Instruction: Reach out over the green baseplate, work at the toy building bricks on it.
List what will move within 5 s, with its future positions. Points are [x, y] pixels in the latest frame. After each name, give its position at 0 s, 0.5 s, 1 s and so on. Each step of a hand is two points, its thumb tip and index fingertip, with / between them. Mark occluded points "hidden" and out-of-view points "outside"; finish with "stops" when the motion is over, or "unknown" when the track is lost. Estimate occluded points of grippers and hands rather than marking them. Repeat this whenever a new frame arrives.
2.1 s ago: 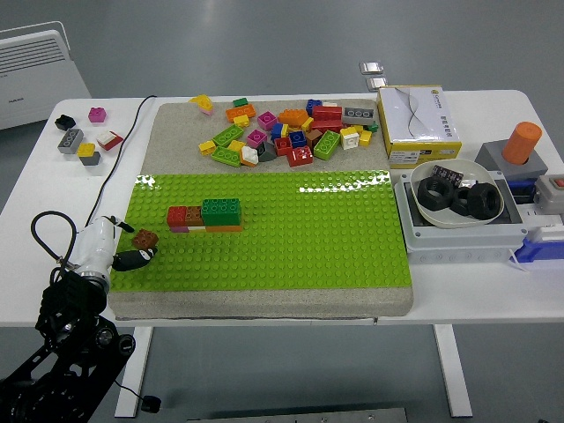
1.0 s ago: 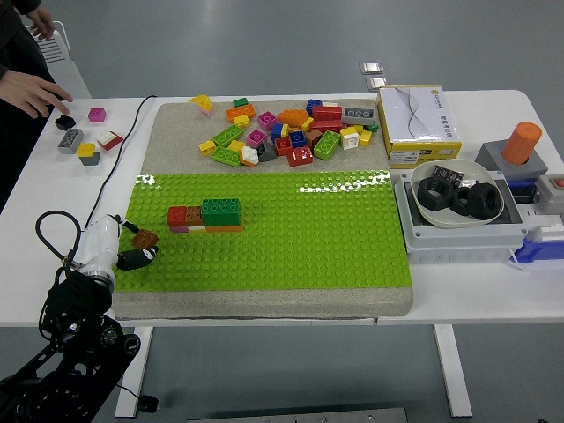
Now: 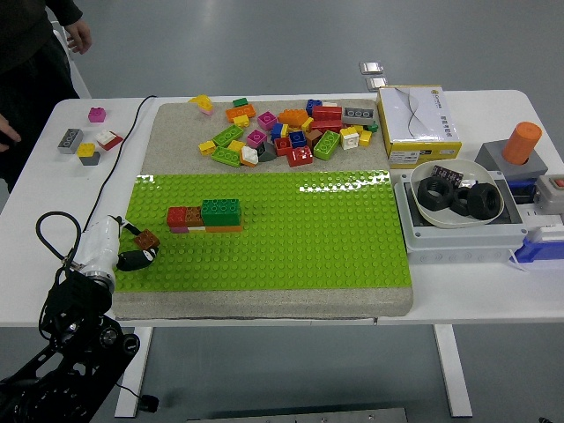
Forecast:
brown toy brick: [147, 241] [144, 225] [170, 208] [183, 202] [184, 203] [188, 207] [190, 210] stops
left robot hand: [157, 249]/[141, 234] [150, 235]/[143, 215] [174, 219]/[170, 197] [188, 212]/[184, 192] [190, 213]/[185, 193] [192, 217]/[189, 197] [194, 220]/[191, 199] stops
human hand on the left: [7, 147]/[19, 140] outside [95, 247]/[99, 260] [26, 238]/[26, 252] outside outside outside outside outside outside outside
human hand on the right: [72, 49]/[81, 53] [74, 68]/[83, 71] [27, 83]/[31, 87] [11, 83]/[15, 87] [11, 84]/[16, 89] outside outside outside outside outside outside

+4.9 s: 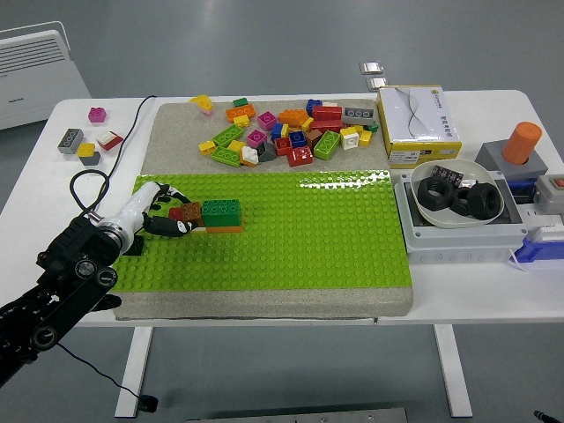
robot's left hand: [178, 202] [179, 201] [180, 201] [180, 201] [181, 201] [182, 205] [182, 205] [184, 208] [183, 207] [184, 210] [186, 214]

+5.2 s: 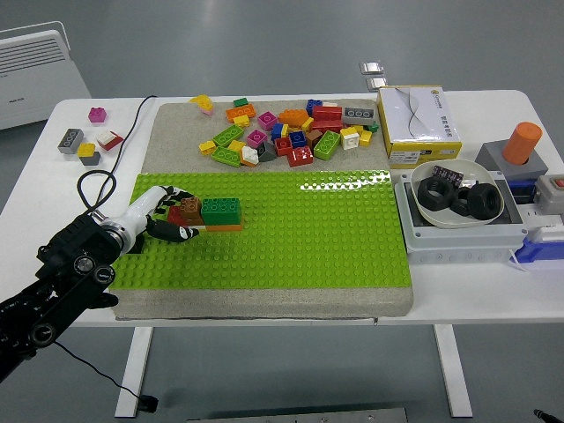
left robot hand: [198, 232]/[194, 196] [201, 221]/[189, 181] [205, 209]/[185, 172] [216, 213]/[186, 196] [216, 219]/[188, 201] [216, 223]/[190, 203] [215, 217]/[188, 196] [200, 205]/[173, 185] [191, 216]/[170, 195] [196, 233]/[181, 210] [185, 236]/[173, 212]

